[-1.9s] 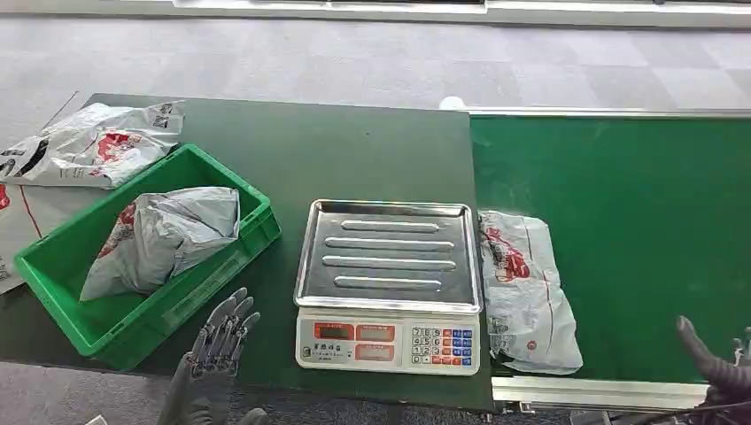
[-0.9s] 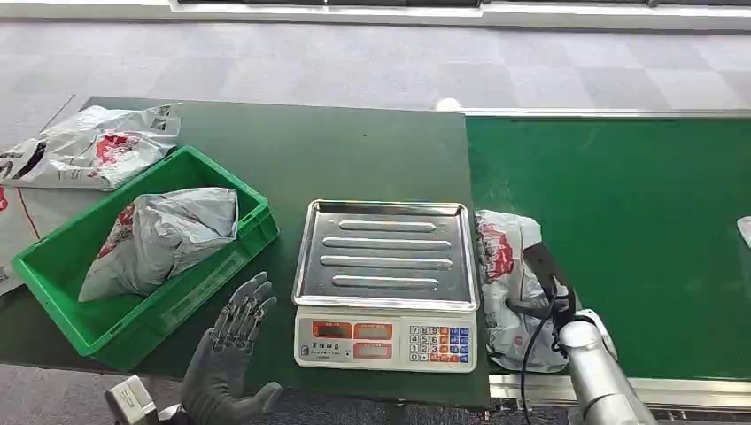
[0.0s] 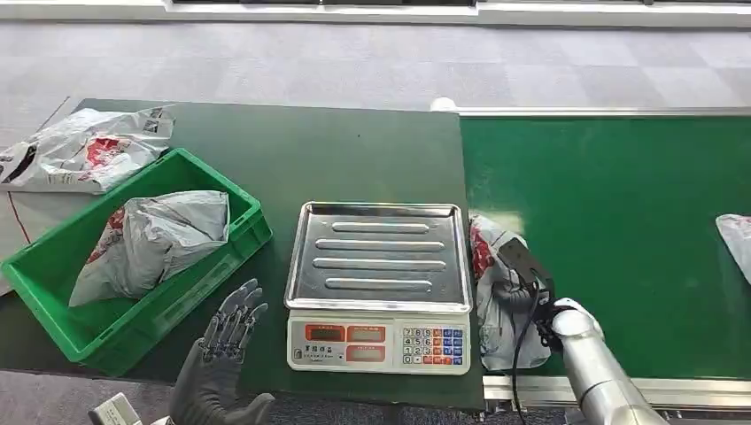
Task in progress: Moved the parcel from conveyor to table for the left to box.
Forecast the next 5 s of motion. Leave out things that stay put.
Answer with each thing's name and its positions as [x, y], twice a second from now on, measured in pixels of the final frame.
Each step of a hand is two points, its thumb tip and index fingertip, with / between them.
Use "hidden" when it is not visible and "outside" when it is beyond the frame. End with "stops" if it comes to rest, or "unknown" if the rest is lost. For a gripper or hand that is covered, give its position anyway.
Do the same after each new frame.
grey plastic parcel with red print: [508, 294] [508, 295] [506, 295] [506, 295] [588, 264] [695, 220] [688, 209] stops
flat white parcel with red and black print: [740, 245] [738, 251] [735, 255] [732, 261] hidden hidden hidden hidden hidden hidden hidden
right robot hand: [493, 289]/[503, 250] [490, 286]/[500, 252] [489, 286]/[498, 252] [489, 284]/[498, 255] [588, 283]/[604, 253] [720, 283]/[746, 246] stops

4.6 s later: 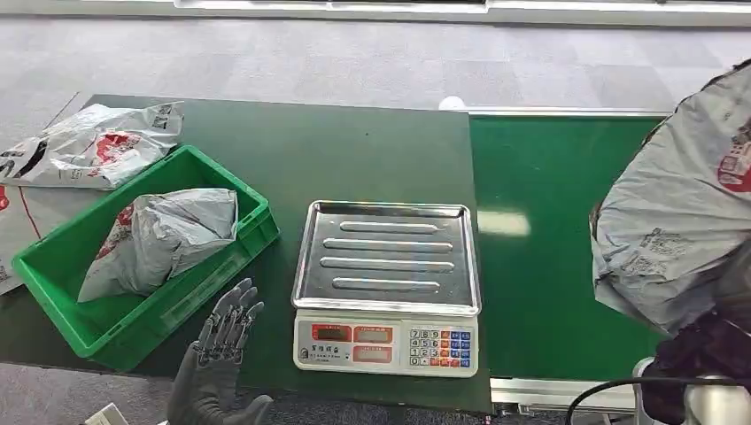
grey plastic parcel with red print: [688, 209] [688, 209] [688, 209] [688, 209] [684, 207] [509, 234] [336, 261] stops
left robot hand: [269, 399]/[262, 304] [269, 399]/[262, 304] [269, 399]/[262, 304] [269, 399]/[262, 304] [267, 402]/[261, 307] [257, 400]/[246, 309] [248, 397]/[231, 311] stops
right robot hand: [718, 277]/[744, 241] [718, 277]/[744, 241] [718, 277]/[744, 241] [718, 277]/[744, 241] [715, 275]/[741, 239] [528, 266]/[546, 237] [341, 259]/[351, 237] stops

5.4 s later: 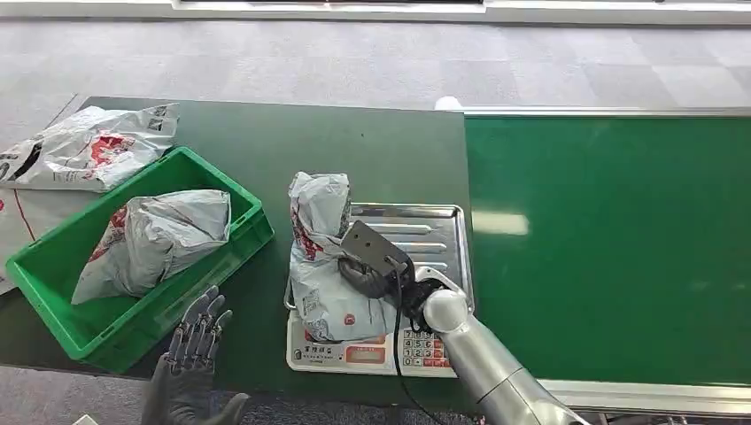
flat white parcel with red and black print: hidden hidden hidden hidden hidden [747, 209] [745, 214] [742, 219] [739, 223] [736, 227] [733, 232]

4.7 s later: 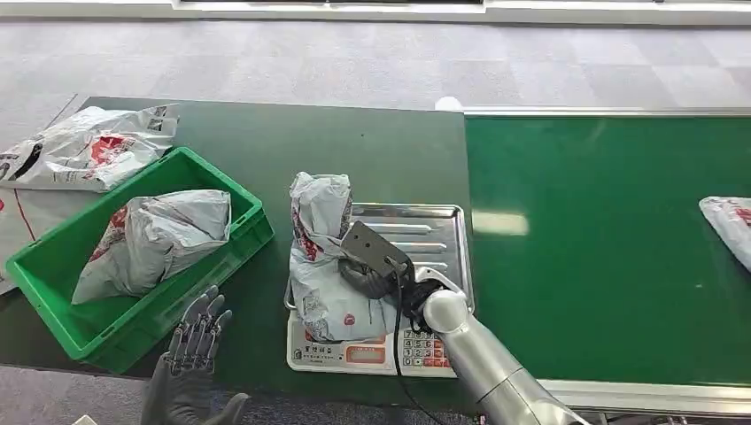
grey plastic parcel with red print: [336, 262] [336, 262] [336, 262] [336, 262] [336, 262] [336, 262] [336, 262] [336, 262] [336, 262] [357, 266] [375, 272]
flat white parcel with red and black print: [735, 229] [732, 235] [730, 239] [728, 244] [726, 249] [724, 252] [721, 255] [717, 257] [713, 258] [710, 258] [705, 258]
left robot hand: [246, 397]/[230, 312] [246, 397]/[230, 312] [246, 397]/[230, 312] [246, 397]/[230, 312] [246, 397]/[230, 312] [246, 397]/[230, 312] [246, 397]/[230, 312] [246, 397]/[230, 312] [246, 397]/[230, 312] [250, 390]/[234, 307] [253, 382]/[238, 302]
right robot hand: [340, 261]/[350, 238] [340, 261]/[350, 238] [340, 261]/[350, 238] [340, 261]/[350, 238] [340, 261]/[350, 238] [340, 261]/[350, 238] [340, 261]/[350, 238] [340, 261]/[350, 238] [340, 261]/[350, 238] [362, 259]/[369, 235] [375, 268]/[381, 225]

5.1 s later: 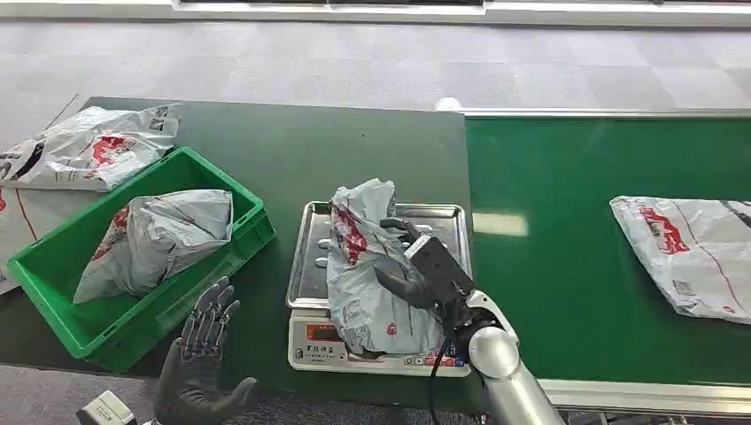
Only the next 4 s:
grey plastic parcel with red print: [377, 274] [380, 274] [385, 274] [389, 273] [393, 273] [399, 268] [343, 217] [232, 156] [174, 179]
flat white parcel with red and black print: [704, 258] [698, 258] [692, 259] [686, 259] [679, 259] [671, 260] [663, 261] [655, 259] [647, 259]
left robot hand: [253, 380]/[238, 302] [256, 379]/[239, 302] [266, 356]/[236, 277] [311, 308]/[262, 234] [389, 272]/[347, 219] [414, 260]/[387, 224] [340, 214]/[313, 185] [216, 145]/[173, 108] [156, 140]/[98, 95]
right robot hand: [375, 270]/[381, 223] [373, 282]/[397, 208] [448, 256]/[520, 192] [560, 241]/[697, 202] [591, 269]/[729, 246] [584, 273]/[715, 251] [570, 272]/[690, 247] [566, 283]/[681, 259] [559, 292]/[671, 267]

